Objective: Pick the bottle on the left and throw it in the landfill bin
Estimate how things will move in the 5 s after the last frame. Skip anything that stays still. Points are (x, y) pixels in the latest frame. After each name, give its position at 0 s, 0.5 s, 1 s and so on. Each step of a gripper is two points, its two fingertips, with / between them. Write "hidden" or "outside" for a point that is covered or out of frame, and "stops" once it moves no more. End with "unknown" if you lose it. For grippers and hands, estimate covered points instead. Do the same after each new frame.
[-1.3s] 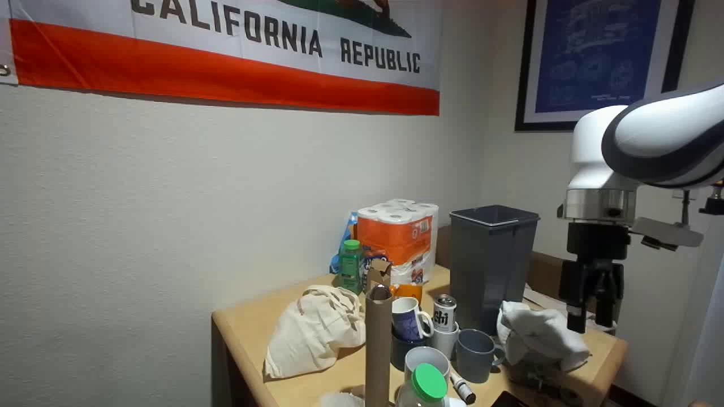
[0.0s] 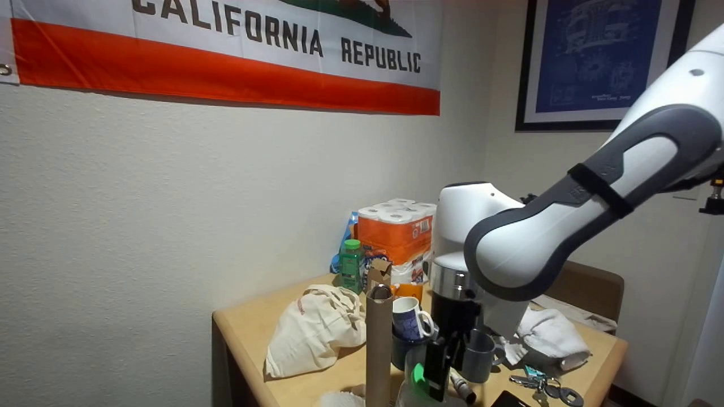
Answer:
clear plastic bottle with green cap: (424, 398) (424, 398) (424, 398) (422, 395) (445, 392) (475, 319) (486, 245) (493, 197) (496, 201) (497, 207) (495, 213)
gripper: (454, 367)/(436, 395) (431, 370)/(411, 397) (426, 377)/(409, 399) (420, 373)/(407, 390) (442, 370)/(432, 388) (471, 279)/(463, 290) (498, 195)/(487, 201) (502, 154)/(486, 159) (507, 159)/(489, 165) (509, 195)/(489, 200) (504, 191)/(474, 201)

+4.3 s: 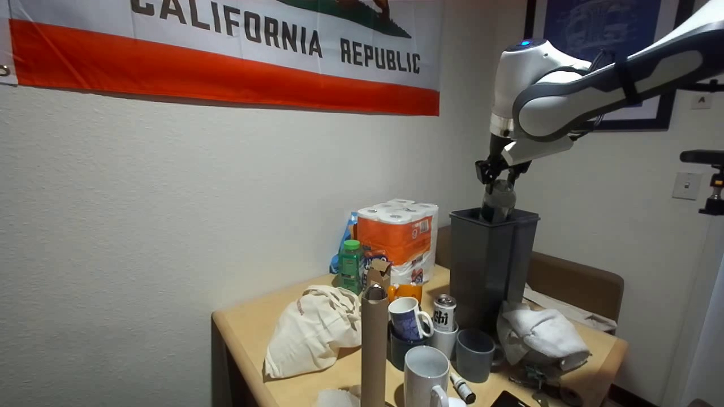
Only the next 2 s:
clear plastic bottle with green cap: (498, 203) (496, 210) (494, 217) stops
gripper: (508, 186)/(490, 191) (511, 193)/(483, 201) (489, 193)/(459, 204) (464, 205)/(437, 220) (456, 223)/(438, 242)

